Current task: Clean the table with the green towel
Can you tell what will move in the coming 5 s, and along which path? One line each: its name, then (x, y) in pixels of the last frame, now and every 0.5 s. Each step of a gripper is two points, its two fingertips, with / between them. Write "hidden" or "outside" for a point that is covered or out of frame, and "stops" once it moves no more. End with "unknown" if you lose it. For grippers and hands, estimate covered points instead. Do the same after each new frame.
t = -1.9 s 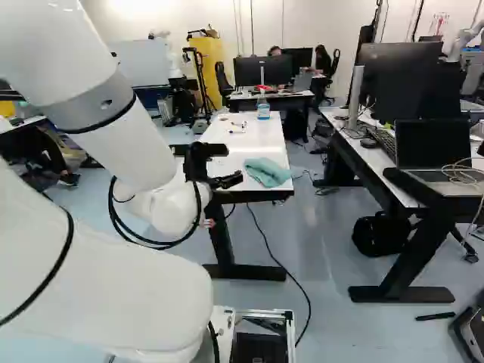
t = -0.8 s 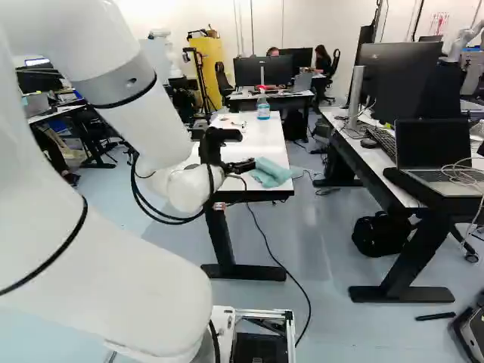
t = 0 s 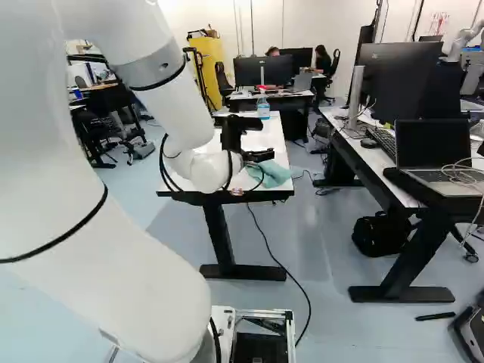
green towel: (267, 172) (267, 172) (267, 172) (267, 172) (267, 172) (267, 172) (267, 172) (268, 172) (269, 169) (269, 166) (267, 161)
robot's right gripper: (241, 149)/(272, 152) (251, 153)/(282, 157) (252, 155)/(282, 158) (253, 158)/(283, 161) (255, 163)/(284, 166) (256, 166)/(285, 169) (256, 166)/(285, 169) (267, 167)/(275, 168) (269, 164)/(273, 165) (268, 158)/(273, 158) (267, 153)/(271, 154)

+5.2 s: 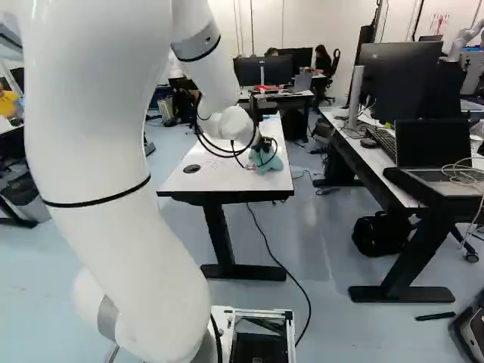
green towel: (265, 159) (261, 157) (258, 156) (257, 157) (257, 159) (257, 160) (257, 160) (254, 159) (247, 160) (245, 164) (250, 166)
robot's right gripper: (265, 152)/(270, 152) (261, 149)/(265, 149) (257, 147)/(261, 147) (257, 150)/(261, 150) (257, 153)/(261, 153) (257, 156)/(261, 156) (257, 157)/(261, 157) (254, 154)/(257, 154) (244, 155)/(248, 155) (242, 160)/(246, 159) (250, 162)/(254, 162)

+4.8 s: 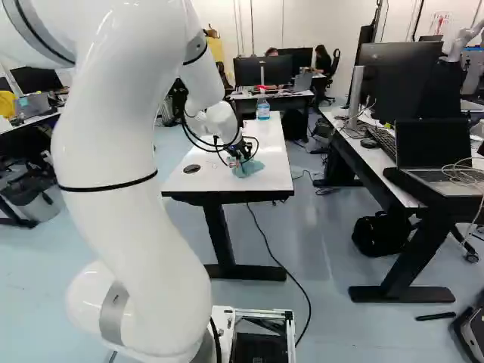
green towel: (247, 166) (254, 166) (260, 161) (256, 158) (250, 158) (246, 162) (248, 164) (252, 166) (251, 166) (247, 171) (244, 174)
robot's right gripper: (246, 161)/(250, 161) (256, 161)/(260, 161) (261, 157)/(265, 157) (256, 153)/(259, 153) (246, 153)/(250, 153) (244, 157)/(247, 157) (248, 162)/(252, 162) (252, 160)/(256, 160) (250, 160)/(255, 160) (248, 166)/(252, 166) (246, 169)/(250, 169)

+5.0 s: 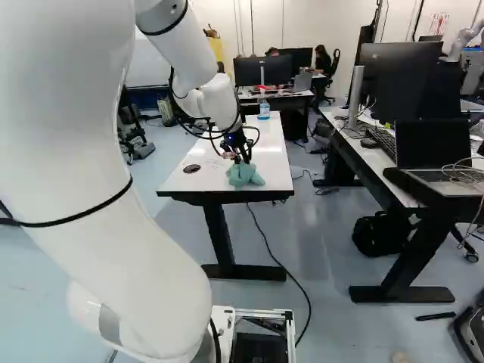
green towel: (244, 174) (245, 166) (242, 156) (237, 154) (237, 155) (236, 157) (236, 159) (236, 161) (236, 162) (235, 161) (230, 159)
robot's right gripper: (246, 169)/(250, 169) (249, 160)/(253, 160) (244, 146)/(248, 146) (238, 146)/(242, 146) (238, 147)/(242, 147) (238, 149)/(241, 149) (238, 154)/(242, 154) (238, 157)/(242, 157) (238, 159)/(242, 159) (238, 159)/(241, 159) (231, 156)/(235, 155)

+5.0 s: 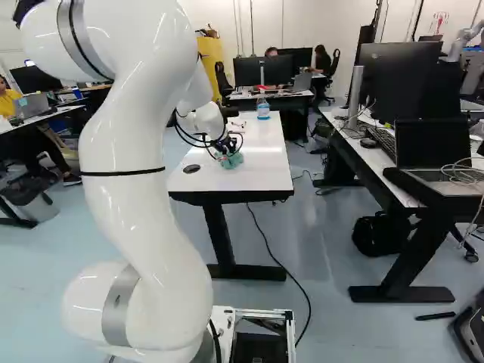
green towel: (230, 159) (223, 157) (216, 158) (214, 162) (218, 166) (225, 167) (233, 165) (231, 162) (227, 159) (222, 158) (216, 163)
robot's right gripper: (231, 156)/(235, 155) (222, 155)/(226, 154) (213, 156)/(217, 155) (211, 160)/(214, 160) (216, 163)/(220, 163) (227, 163)/(230, 163) (236, 161)/(240, 161) (235, 157)/(239, 157) (227, 155)/(231, 154) (218, 155)/(222, 154) (213, 159)/(217, 158)

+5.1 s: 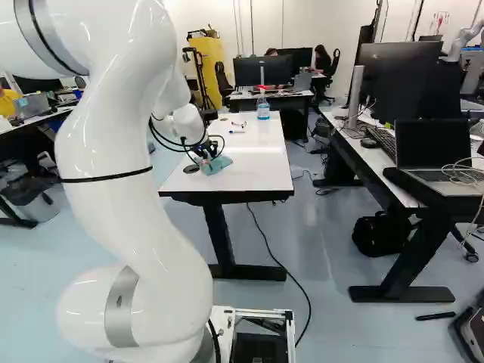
green towel: (215, 164) (216, 168) (223, 169) (229, 166) (231, 165) (229, 165) (225, 167) (232, 169) (234, 168) (235, 165) (236, 163)
robot's right gripper: (212, 160)/(216, 159) (215, 164)/(219, 164) (225, 165)/(228, 165) (232, 162)/(236, 161) (232, 159)/(236, 159) (230, 160)/(234, 160) (226, 162)/(230, 162) (233, 164)/(238, 164) (243, 164)/(248, 164) (243, 162)/(248, 162) (237, 156)/(241, 156)

